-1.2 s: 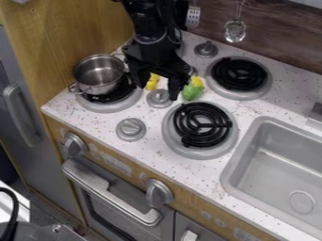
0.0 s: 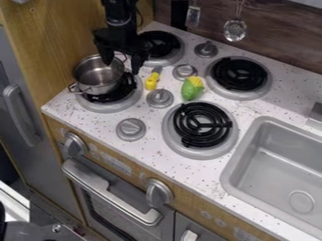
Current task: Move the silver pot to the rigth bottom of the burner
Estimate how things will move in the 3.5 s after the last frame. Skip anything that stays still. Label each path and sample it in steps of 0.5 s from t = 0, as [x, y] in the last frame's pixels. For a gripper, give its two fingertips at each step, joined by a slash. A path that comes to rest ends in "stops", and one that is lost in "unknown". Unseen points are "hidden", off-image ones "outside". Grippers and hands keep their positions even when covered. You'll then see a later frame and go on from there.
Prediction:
silver pot: [99, 75] [98, 76] [98, 76] [113, 93] [153, 121] [180, 132] [190, 128] [199, 123]
black robot gripper: [108, 64]/[135, 74] [111, 76]/[129, 83] [115, 88]/[122, 92] [136, 102]/[141, 105] [178, 134]/[183, 137] [201, 146]/[211, 151] [205, 137]/[222, 144] [209, 128]/[234, 137]

